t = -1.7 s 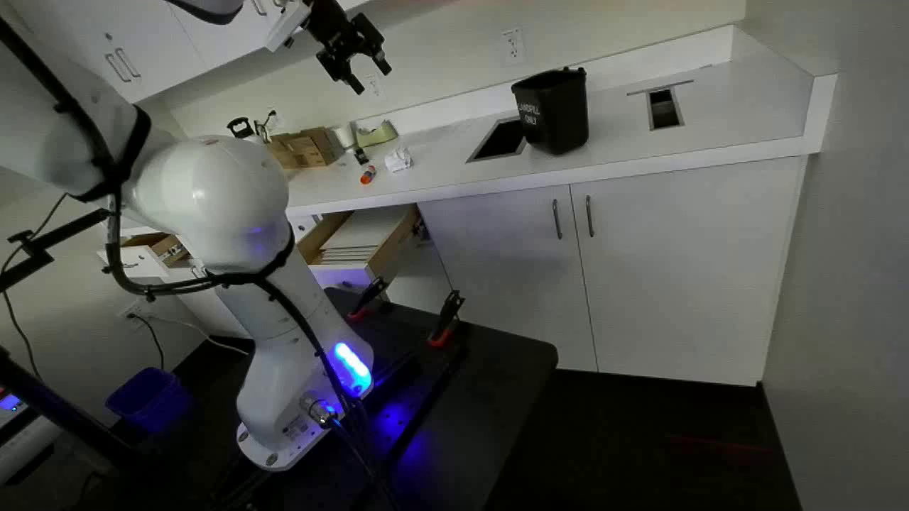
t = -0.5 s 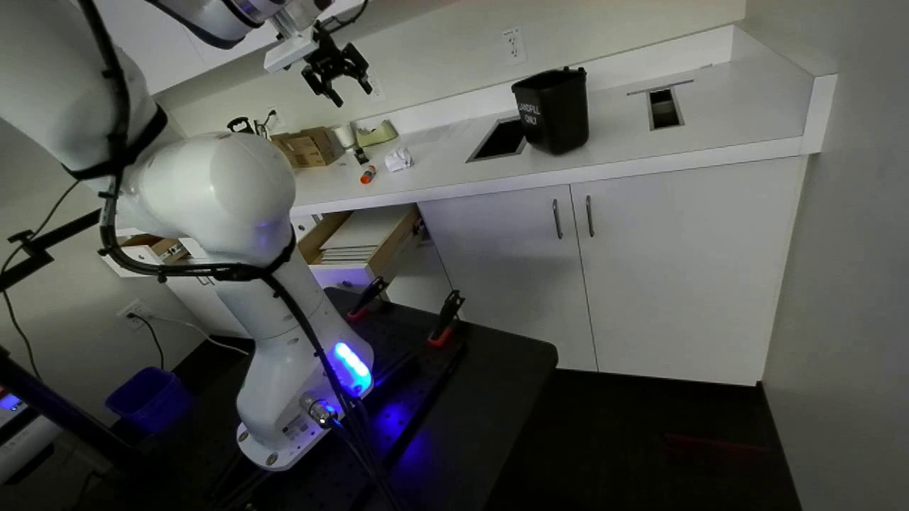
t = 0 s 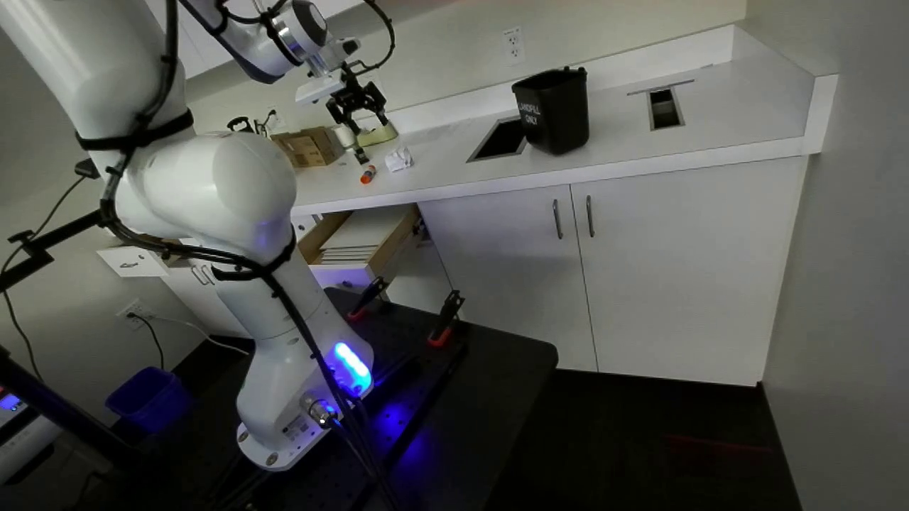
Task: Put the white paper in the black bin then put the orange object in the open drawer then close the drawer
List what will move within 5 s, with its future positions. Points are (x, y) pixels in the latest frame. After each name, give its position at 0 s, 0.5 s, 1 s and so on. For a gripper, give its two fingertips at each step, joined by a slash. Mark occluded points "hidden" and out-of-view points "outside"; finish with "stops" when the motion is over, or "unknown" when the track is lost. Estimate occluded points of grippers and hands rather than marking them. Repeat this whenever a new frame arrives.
crumpled white paper: (398, 159) (398, 159) (398, 159) (398, 159) (397, 159) (396, 157) (406, 136) (430, 105) (447, 89) (476, 70) (520, 58)
gripper: (384, 124)/(359, 133) (385, 123)/(360, 129) (400, 141)/(382, 137) (400, 154)/(385, 143) (400, 156)/(391, 149) (398, 152)/(397, 151) (403, 139)/(403, 138) (432, 99)/(432, 99) (441, 85)/(441, 85) (474, 65)/(474, 65) (522, 48)/(522, 48)

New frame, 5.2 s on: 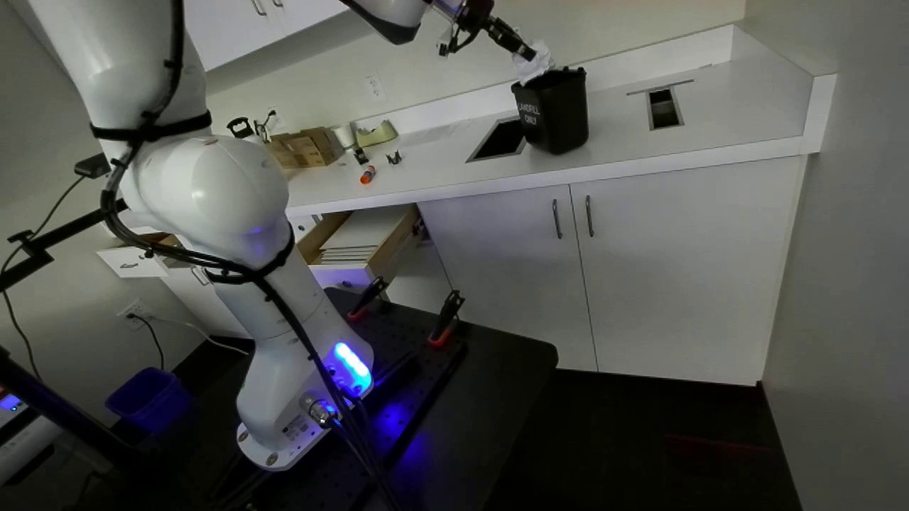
gripper: (531, 57)/(531, 57) (541, 62)/(541, 60) (535, 62)/(531, 55) (491, 55)/(483, 49) (423, 82)/(409, 82) (407, 90)/(390, 92) (403, 99)/(384, 101) (383, 127)/(359, 130) (374, 143)/(347, 148) (376, 144)/(349, 149) (373, 153)/(348, 158)

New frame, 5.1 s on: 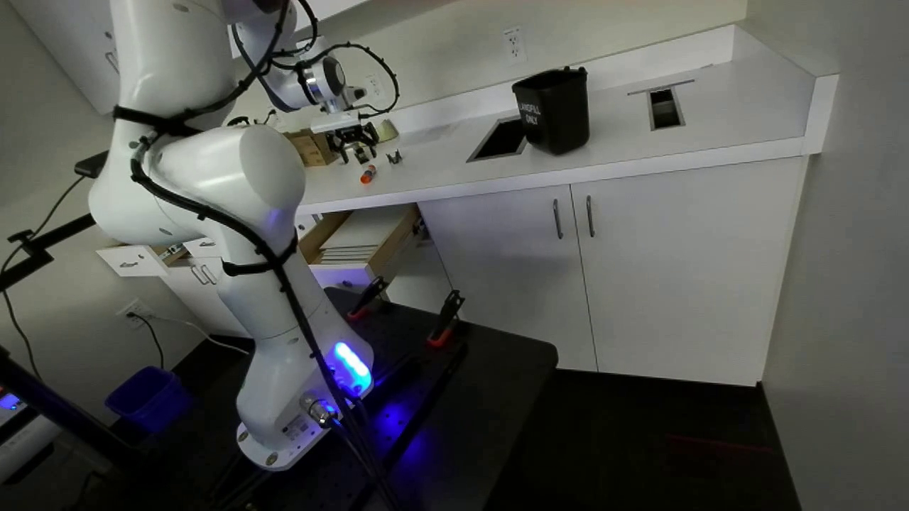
orange-capped glue stick: (368, 175) (368, 175) (368, 175) (369, 173) (348, 172) (321, 171) (313, 176) (315, 186) (324, 215) (337, 239) (343, 252)
gripper: (374, 156)/(349, 162) (377, 167)/(352, 172) (376, 172)/(360, 176) (372, 174)/(364, 176) (361, 165)/(354, 168) (326, 166)/(317, 169) (319, 171)/(310, 174) (317, 187)/(308, 190) (326, 214)/(317, 217) (343, 238)/(334, 240) (349, 252)/(340, 254)

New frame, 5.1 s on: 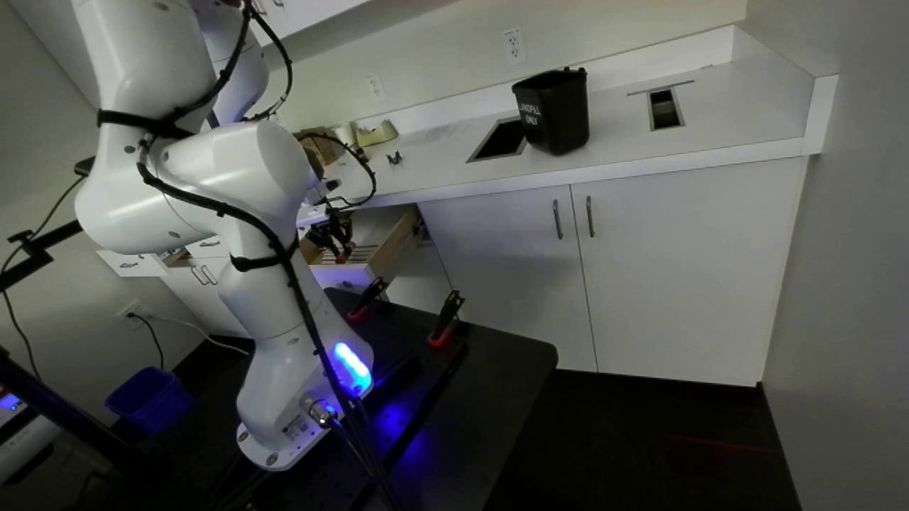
gripper: (349, 252)/(339, 255) (348, 239)/(324, 246) (308, 227)/(278, 236) (267, 234)/(230, 244) (269, 235)/(233, 245) (263, 247)/(229, 268) (265, 248)/(232, 270) (267, 260)/(253, 274) (271, 269)/(271, 269) (273, 273)/(273, 273) (281, 280)/(281, 281)

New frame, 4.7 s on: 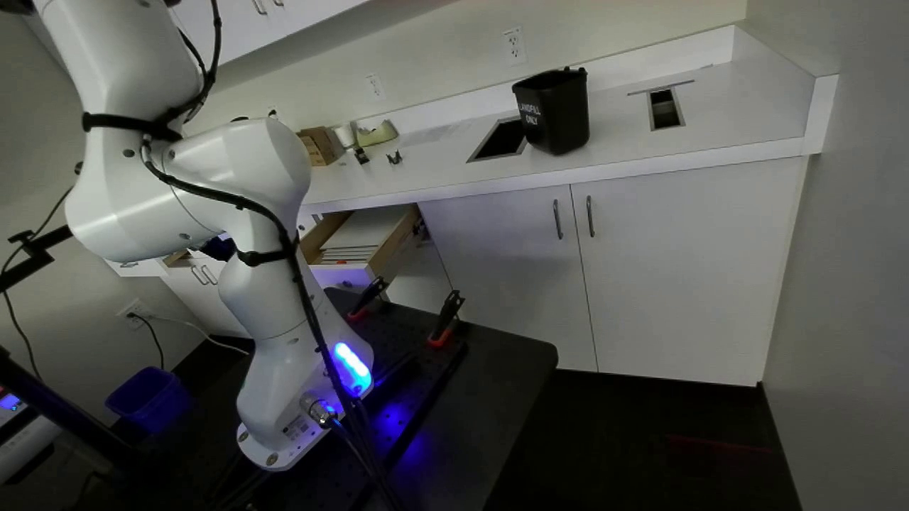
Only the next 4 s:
white-fronted wooden drawer: (352, 253) (354, 251) (356, 250) (359, 246) (364, 241) (366, 238) stops
gripper: (274, 274)/(274, 274) (287, 283)/(287, 283) (306, 271)/(306, 272) (321, 264)/(322, 264) (332, 253)/(332, 253) (340, 246)/(340, 246) (348, 239)/(348, 239) (352, 236)/(352, 236) (330, 233)/(330, 234)

